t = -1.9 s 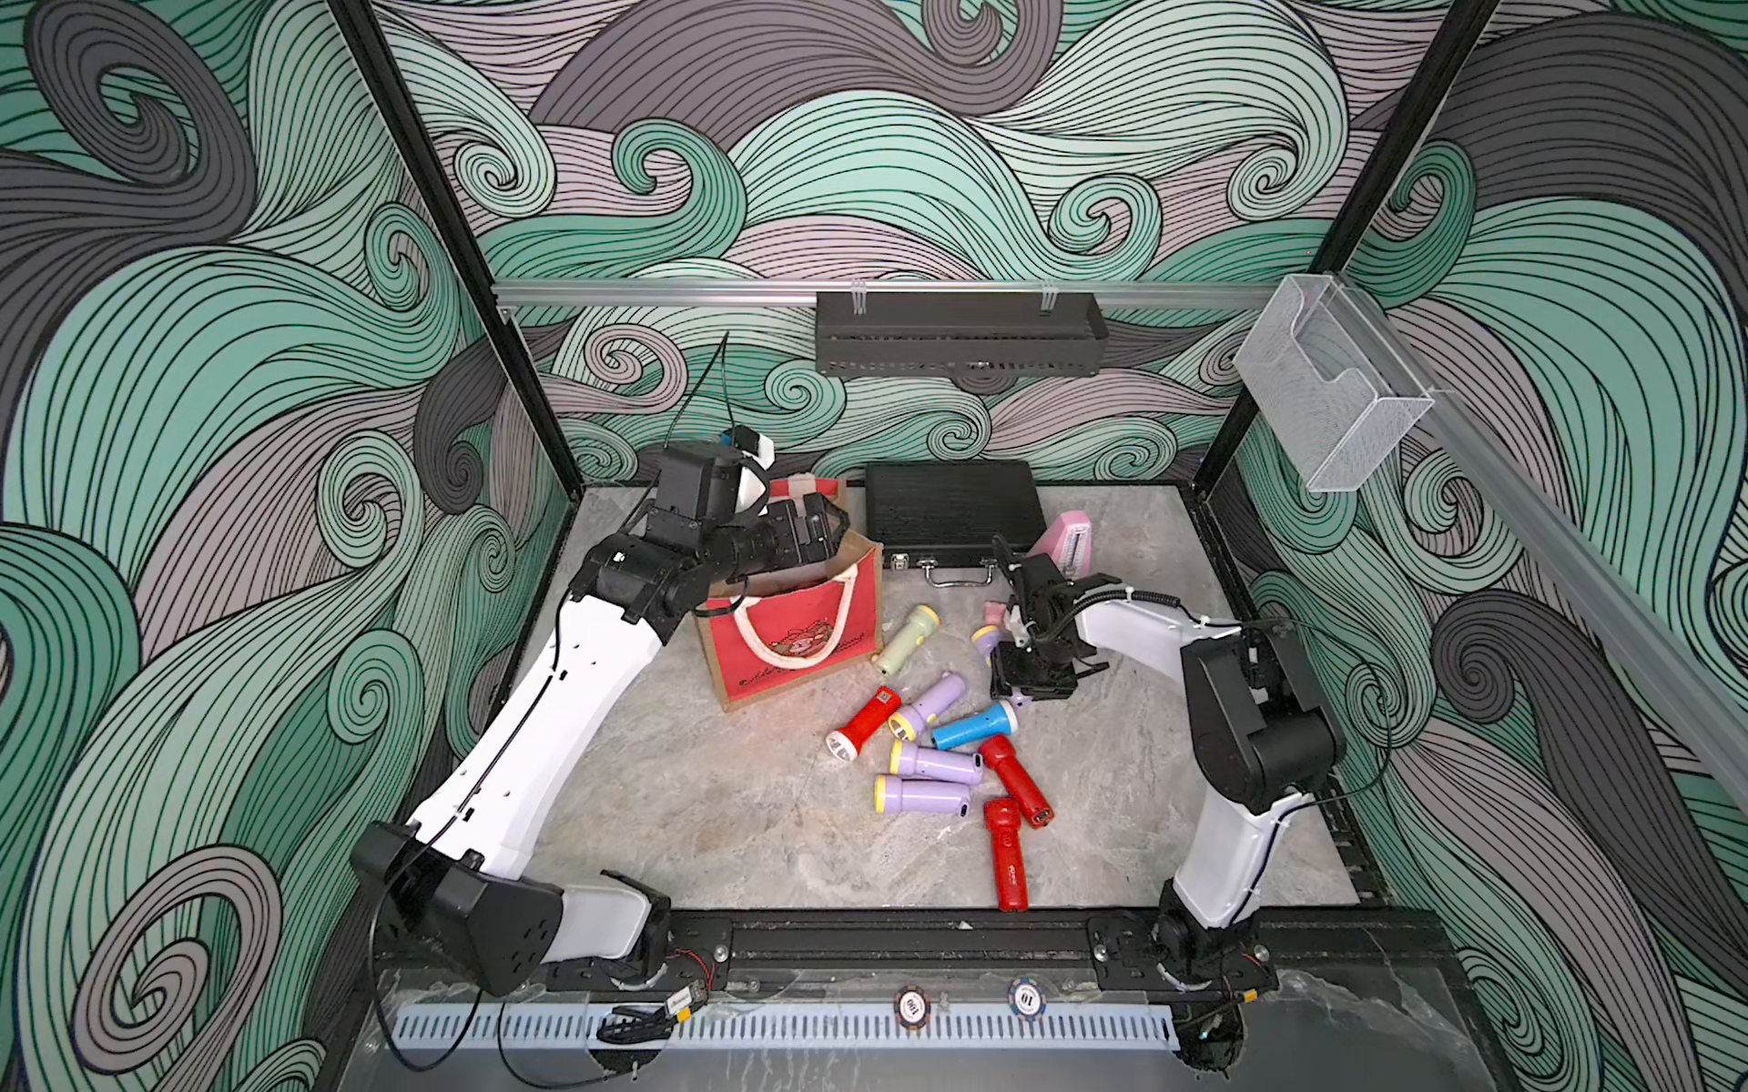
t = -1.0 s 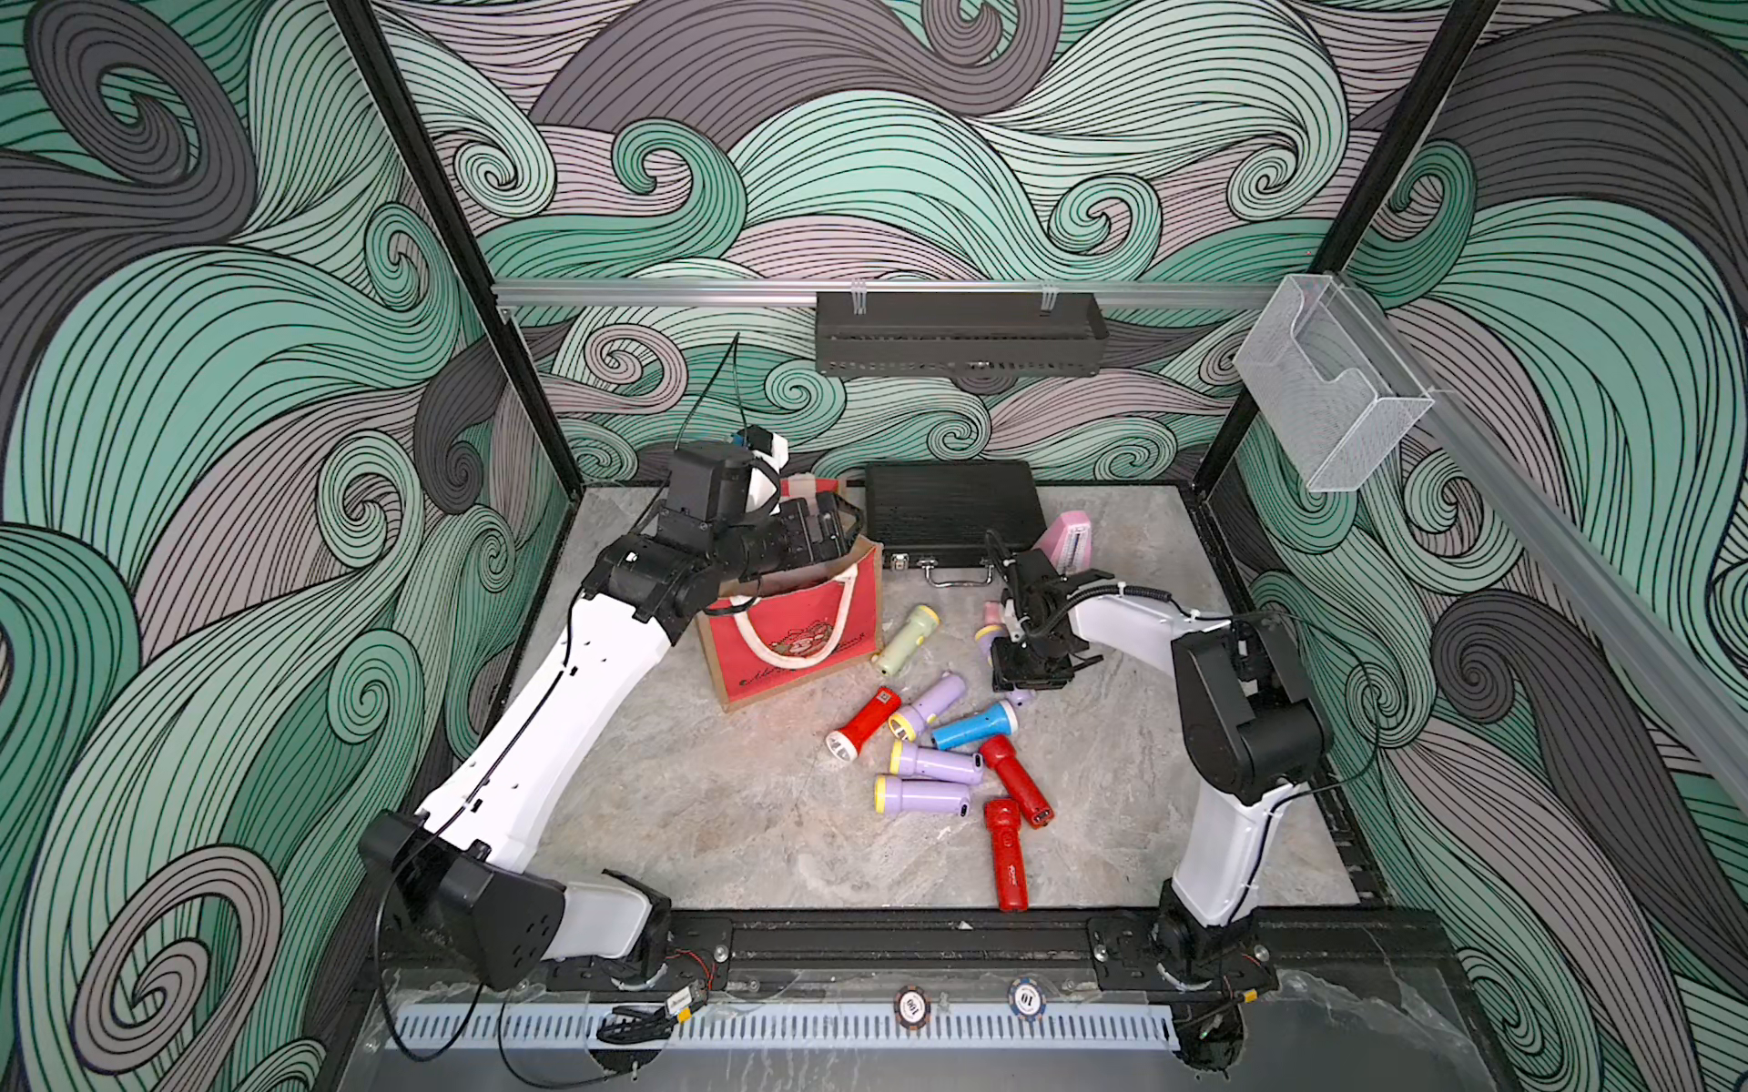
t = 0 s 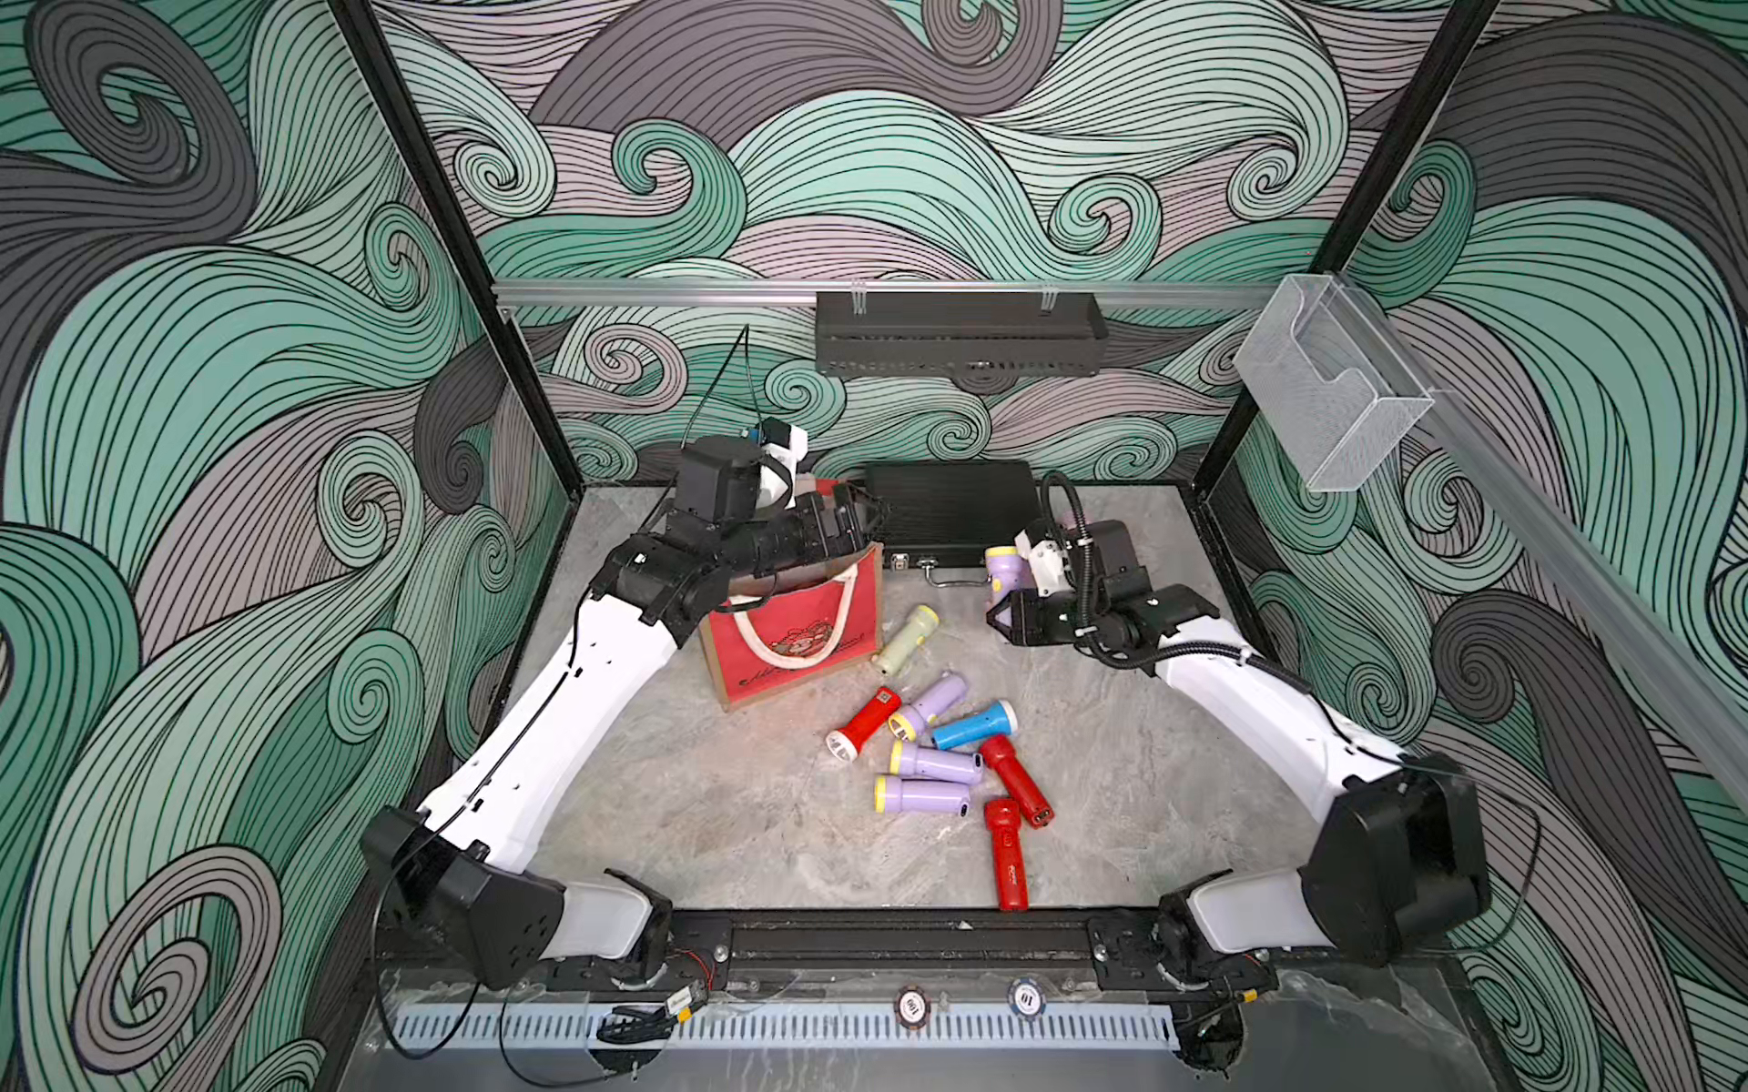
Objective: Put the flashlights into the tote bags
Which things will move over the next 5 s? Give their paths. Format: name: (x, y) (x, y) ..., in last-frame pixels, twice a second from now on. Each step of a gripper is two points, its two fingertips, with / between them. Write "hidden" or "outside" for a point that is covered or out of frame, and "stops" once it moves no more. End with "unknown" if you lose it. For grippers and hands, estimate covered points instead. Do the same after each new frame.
purple flashlight: (1005, 590) (1002, 534) (999, 508) (993, 510) (987, 515) (938, 507) (845, 494) (782, 505) (784, 545) hidden hidden
robot's left gripper: (832, 529)/(888, 512) (916, 531)/(968, 518) (958, 511)/(1007, 500) (990, 511)/(1022, 502) (998, 510)/(1018, 506) (958, 498)/(981, 495) (796, 469)/(822, 460) (771, 498)/(797, 491) (770, 541)/(795, 535) (773, 572)/(797, 567) (769, 592)/(792, 588)
robot's right gripper: (990, 620)/(1011, 619) (978, 550)/(993, 551) (972, 532)/(983, 534) (968, 536)/(980, 537) (967, 540)/(980, 542) (952, 538)/(987, 538) (958, 550)/(1008, 555) (966, 557)/(1021, 563) (970, 561)/(1025, 567) (976, 571)/(1035, 581) (976, 571)/(1034, 582)

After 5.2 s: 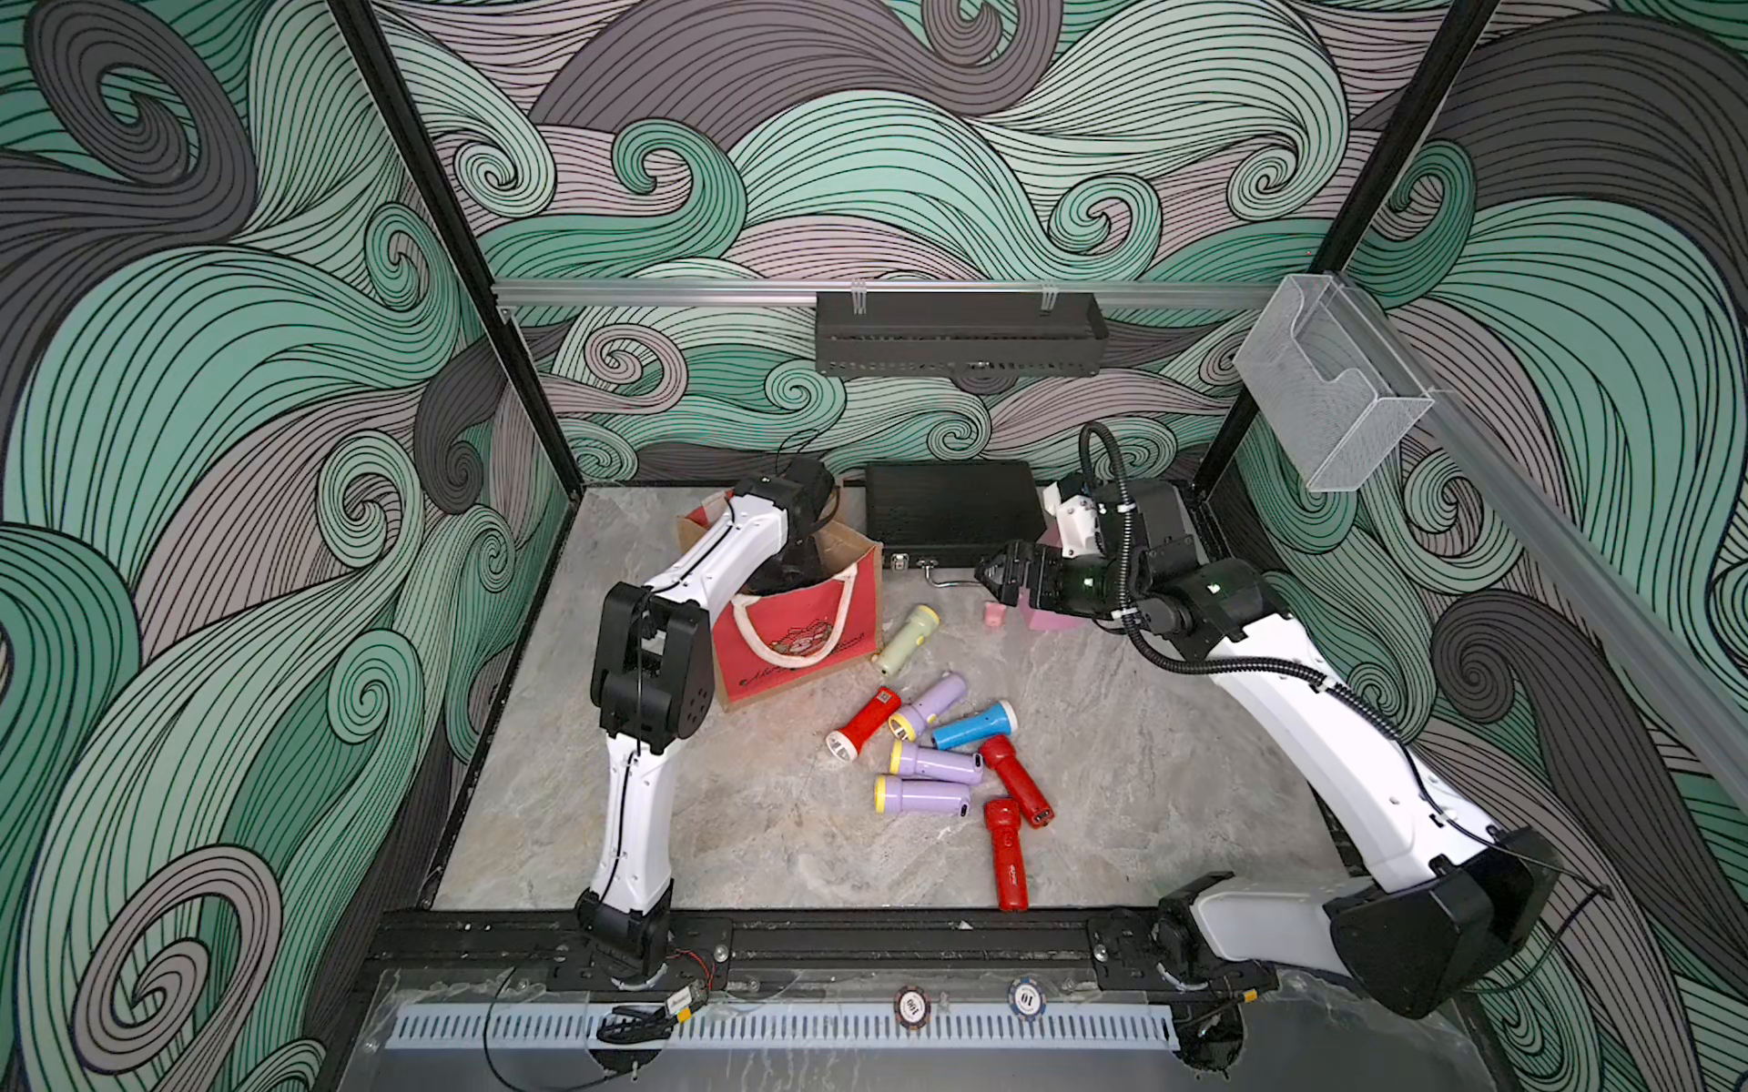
pale green flashlight: (907, 639) (907, 639) (907, 639) (907, 639) (907, 639) (907, 639) (908, 641) (914, 644) (928, 640) (938, 628) (953, 578)
robot's left gripper: (768, 593)/(791, 588) (758, 592)/(796, 583) (741, 570)/(799, 551) (739, 554)/(806, 530) (719, 554)/(791, 535) (720, 563)/(791, 544) (734, 570)/(804, 554) (738, 569)/(809, 554) (738, 568)/(809, 554) (740, 565)/(811, 550) (781, 538)/(845, 526)
robot's right gripper: (978, 572)/(1037, 583) (984, 576)/(1045, 589) (982, 584)/(1044, 599) (947, 603)/(1010, 623) (897, 613)/(958, 630) (891, 624)/(940, 638) (894, 627)/(933, 639) (905, 630)/(935, 639) (915, 632)/(944, 640) (923, 632)/(945, 637) (939, 561)/(959, 569)

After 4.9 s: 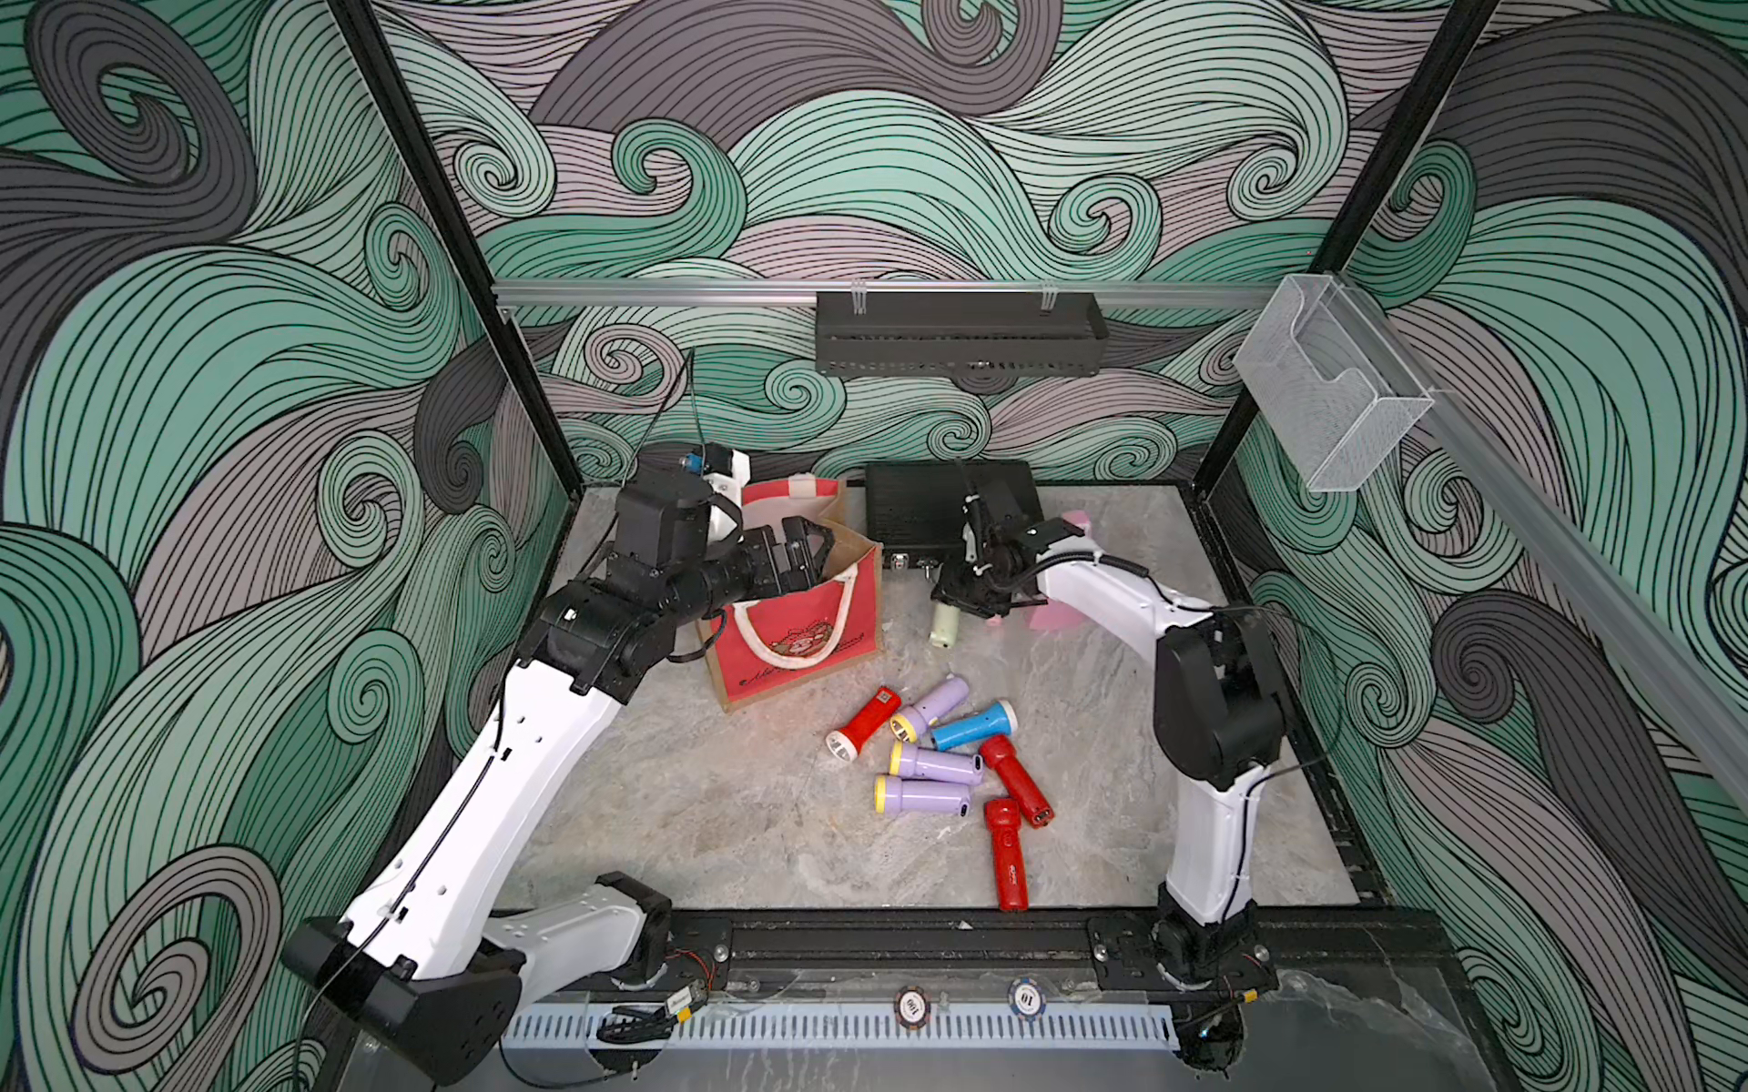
pale green flashlight: (950, 606) (961, 502) (967, 483) (963, 490) (959, 497) (953, 503) (912, 496) (829, 482) (778, 480) hidden hidden
robot's left gripper: (765, 550)/(832, 538) (852, 524)/(906, 512) (915, 535)/(959, 526) (932, 535)/(968, 529) (945, 534)/(972, 529) (951, 535)/(971, 533) (923, 537)/(944, 534) (815, 524)/(840, 517) (778, 531)/(804, 521) (777, 549)/(802, 540) (782, 574)/(806, 566)
robot's right gripper: (934, 599)/(954, 607) (947, 490)/(964, 498) (950, 468)/(963, 477) (941, 485)/(955, 494) (941, 486)/(954, 495) (939, 487)/(952, 497) (921, 475)/(959, 502) (932, 489)/(975, 518) (942, 501)/(989, 530) stops

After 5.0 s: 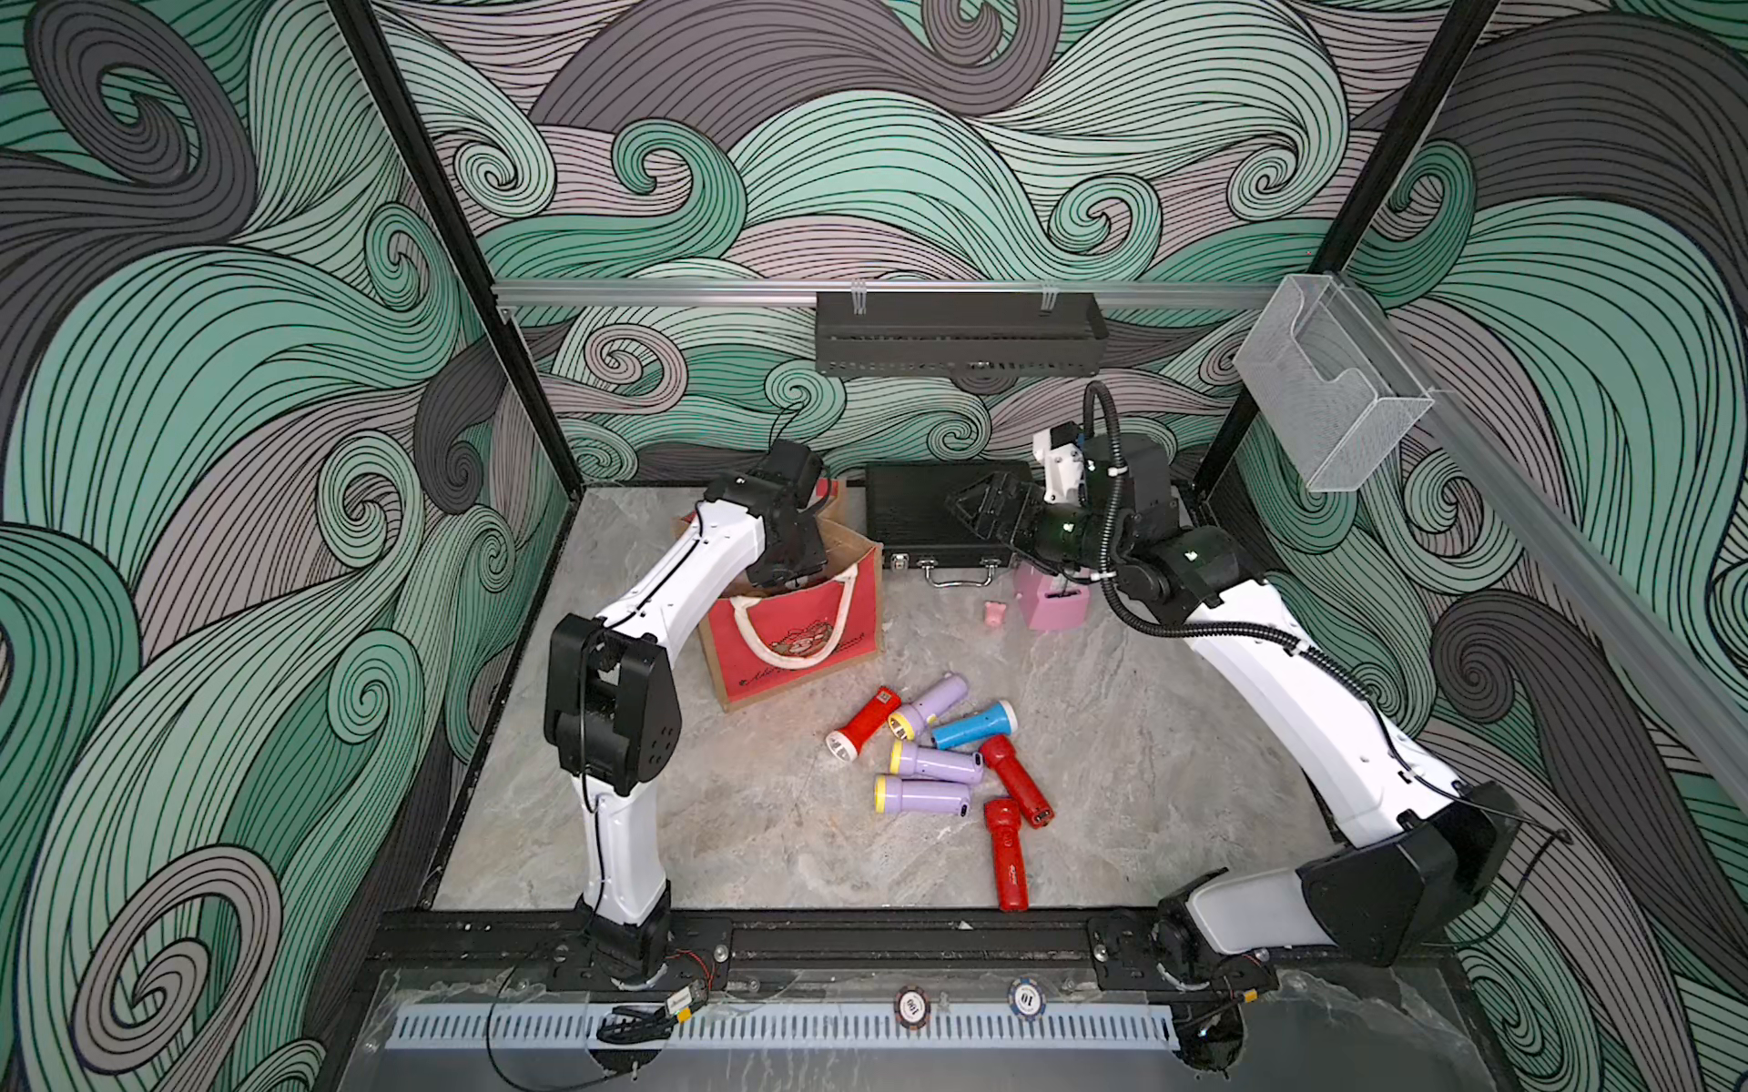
red flashlight: (1005, 852) (1005, 852) (1005, 852) (1005, 852) (1005, 852) (1005, 852) (1005, 852) (1005, 852) (1005, 852) (1016, 852) (1005, 794)
robot's left gripper: (782, 574)/(806, 566) (777, 608)/(800, 601) (776, 616)/(799, 609) (761, 598)/(811, 583) (750, 556)/(816, 534) (777, 549)/(842, 533) (789, 547)/(853, 536) (785, 558)/(847, 550) (781, 569)/(843, 560) (781, 570)/(843, 561) (794, 564)/(852, 550)
robot's right gripper: (950, 500)/(998, 530) (950, 502)/(998, 531) (953, 502)/(1002, 532) (971, 510)/(1022, 541) (1015, 605)/(1073, 641) (1033, 740)/(1103, 773) (1009, 834)/(1084, 848) (987, 871)/(1057, 867) (985, 874)/(1034, 869) (997, 876)/(1028, 871) (993, 816)/(1018, 811)

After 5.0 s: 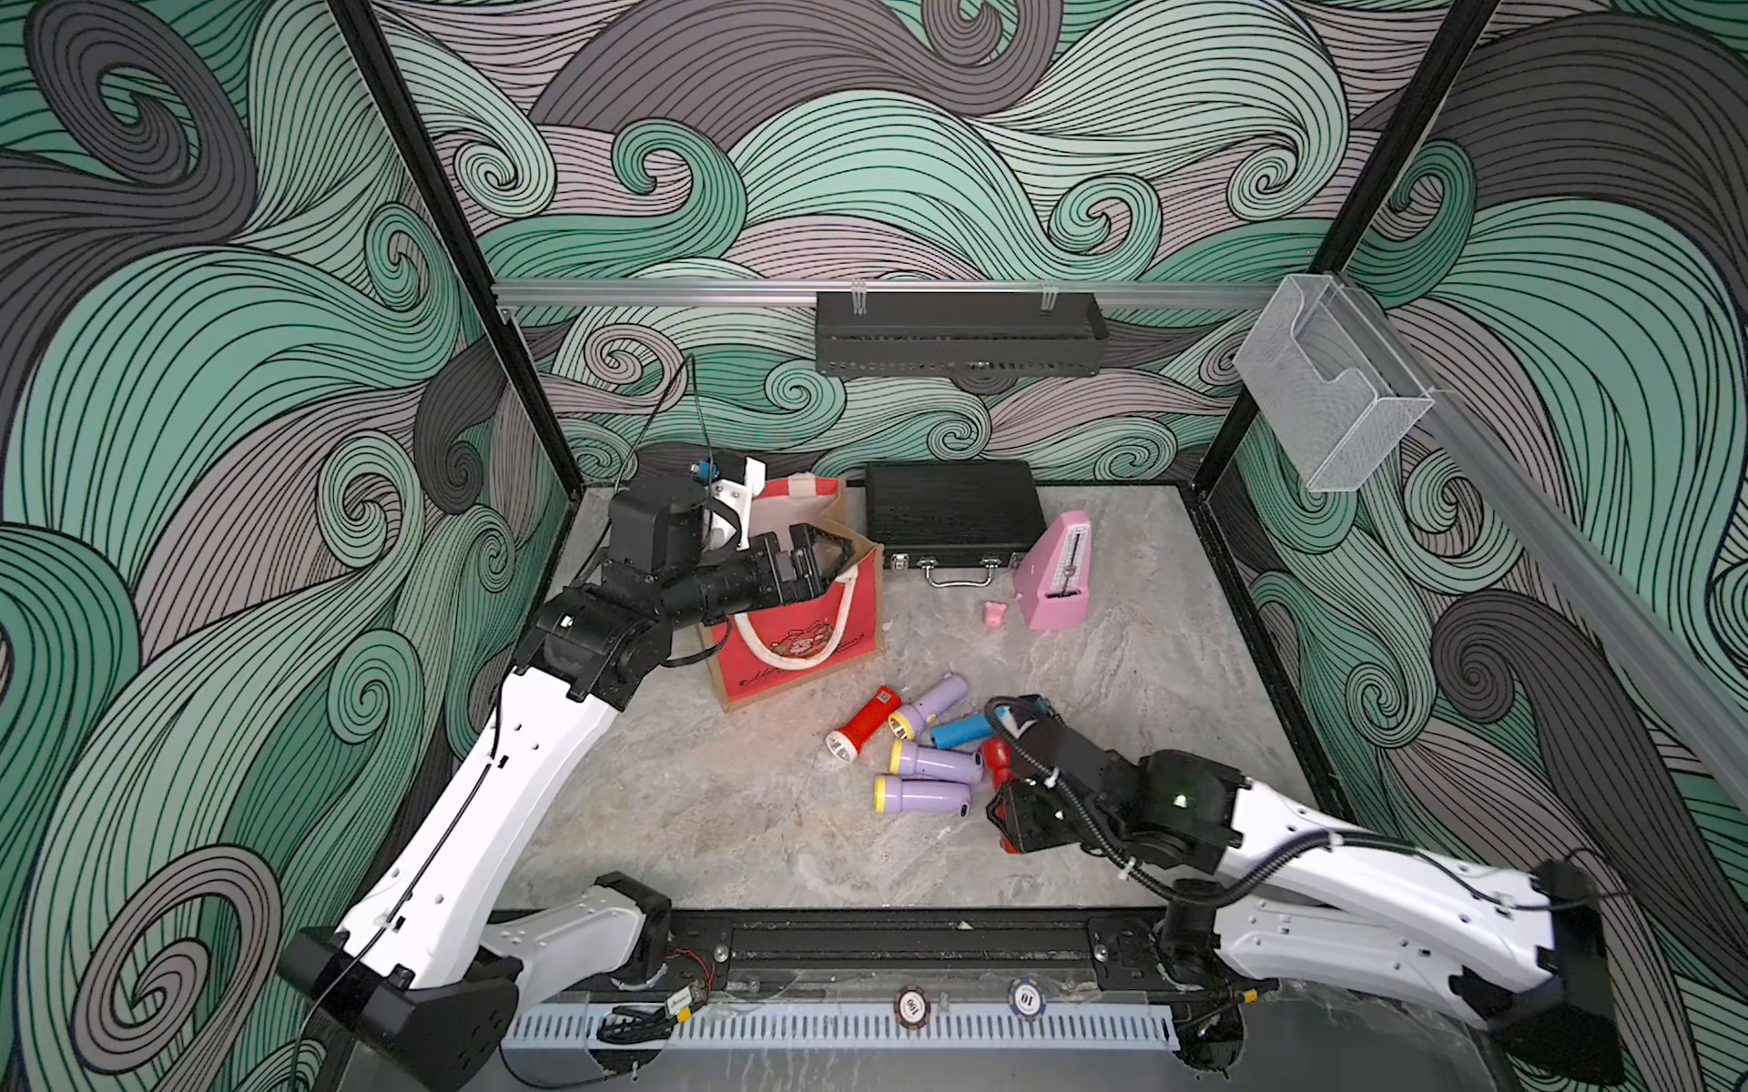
red flashlight: (1005, 794) (1000, 579) (964, 494) (950, 504) (940, 508) (940, 508) (899, 508) (798, 521) (781, 537) (783, 555) (784, 572)
robot's left gripper: (794, 564)/(852, 550) (873, 520)/(916, 508) (919, 480)/(958, 470) (943, 462)/(976, 453) (951, 463)/(977, 455) (958, 464)/(975, 459) (906, 465)/(929, 457) (771, 493)/(803, 480) (758, 510)/(789, 498) (763, 532)/(791, 522) (769, 560)/(797, 552)
robot's right gripper: (993, 816)/(1018, 811) (972, 599)/(994, 599) (936, 514)/(948, 511) (921, 525)/(929, 521) (917, 526)/(927, 522) (917, 525)/(927, 522) (909, 525)/(943, 517) (944, 541)/(1001, 541) (958, 563)/(1019, 564) (966, 570)/(1028, 570) (969, 573)/(1032, 575)

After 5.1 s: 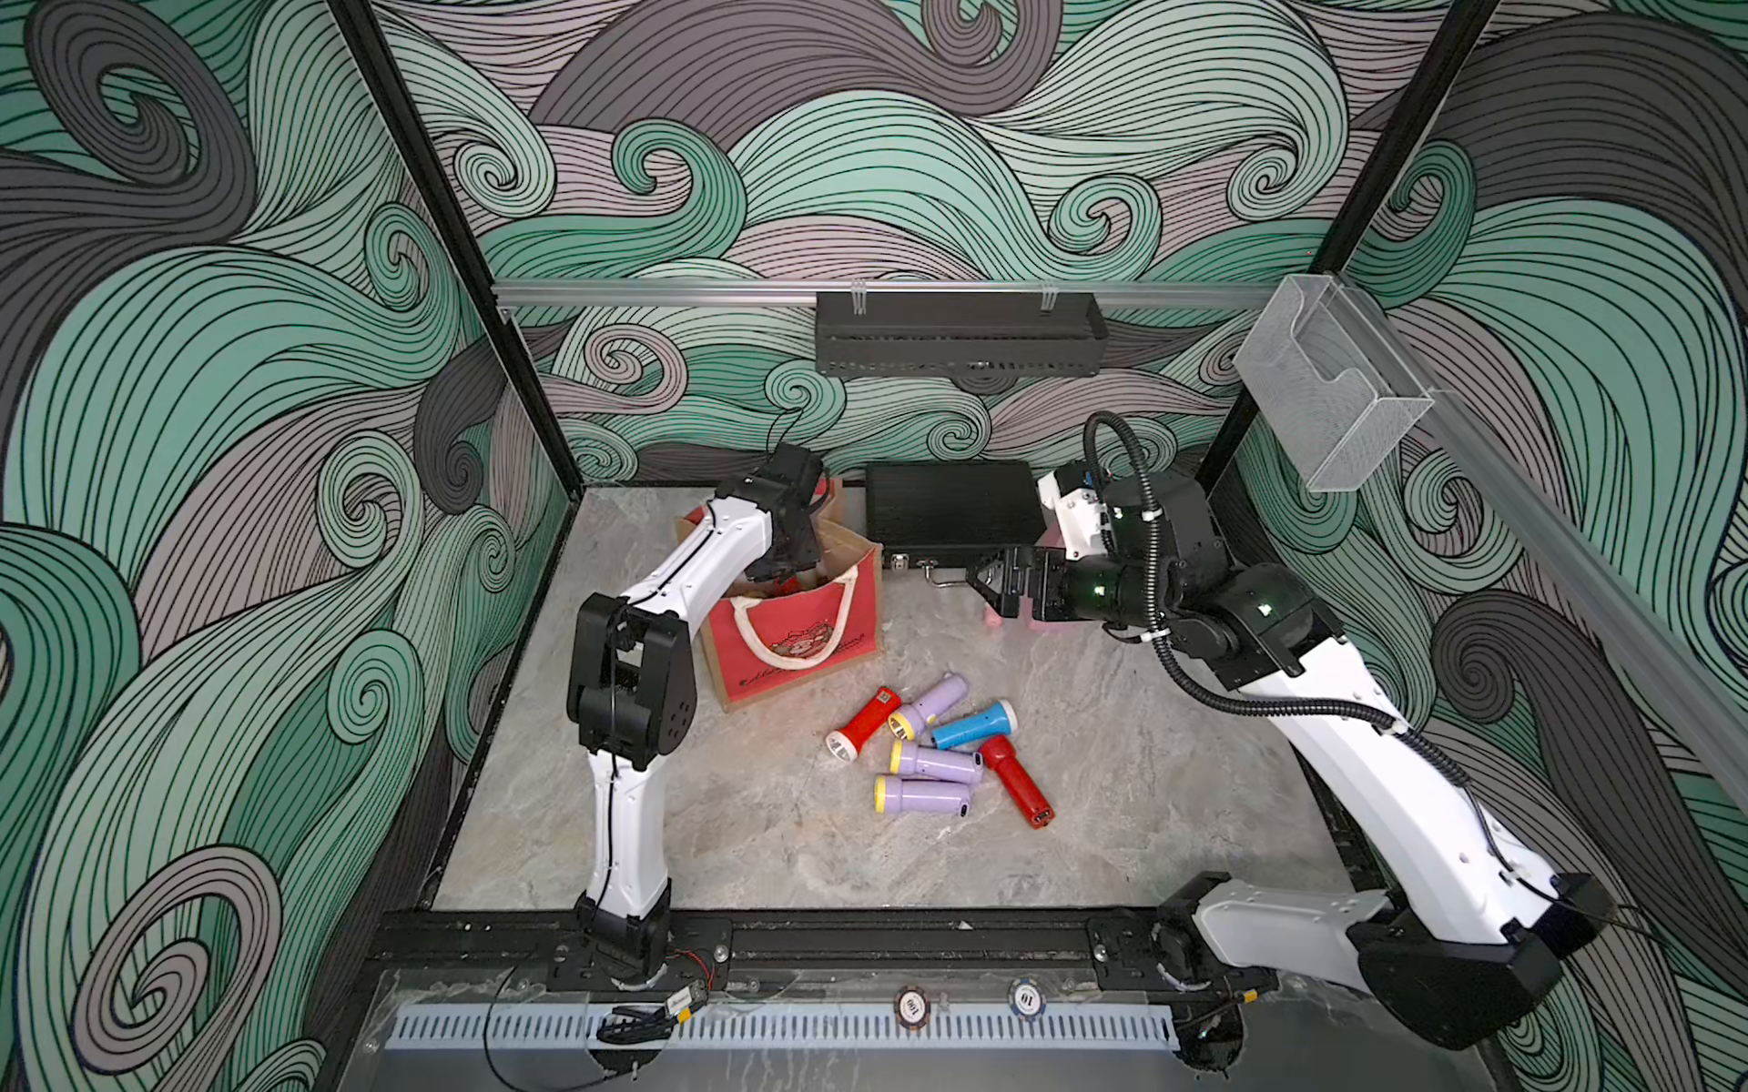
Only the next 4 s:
robot's left gripper: (769, 569)/(797, 561) (767, 605)/(794, 597) (765, 611)/(794, 603) (747, 571)/(803, 553) (772, 551)/(842, 544) (836, 576)/(900, 568) (841, 561)/(903, 550) (836, 540)/(898, 528) (837, 541)/(899, 526)
robot's right gripper: (970, 574)/(1033, 577) (978, 580)/(1042, 583) (995, 607)/(1063, 616) (1022, 717)/(1095, 728) (1018, 785)/(1091, 793) (1004, 803)/(1065, 809) (1009, 806)/(1051, 810) stops

